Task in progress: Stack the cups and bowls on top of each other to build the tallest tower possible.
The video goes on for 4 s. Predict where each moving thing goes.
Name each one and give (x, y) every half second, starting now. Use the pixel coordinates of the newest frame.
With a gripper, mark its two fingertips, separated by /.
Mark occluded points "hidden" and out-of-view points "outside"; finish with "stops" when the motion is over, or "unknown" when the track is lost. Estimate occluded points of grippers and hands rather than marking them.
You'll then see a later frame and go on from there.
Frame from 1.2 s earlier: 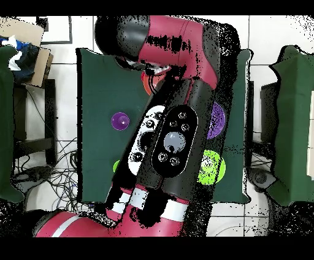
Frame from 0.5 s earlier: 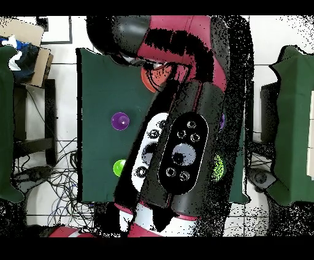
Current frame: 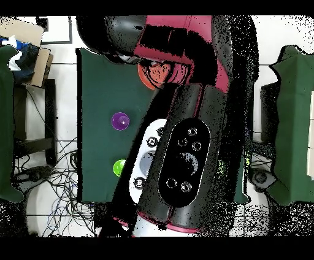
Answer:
orange bowl: (158, 70) (159, 72) (164, 78) (165, 83) (165, 85) hidden hidden hidden hidden
gripper: (159, 48)/(159, 48) (161, 48)/(161, 48) (166, 56)/(166, 56) (166, 63)/(166, 63) (166, 64)/(166, 64) (172, 65)/(172, 65) (175, 69)/(175, 69) (175, 70)/(175, 70) (174, 66)/(174, 66)

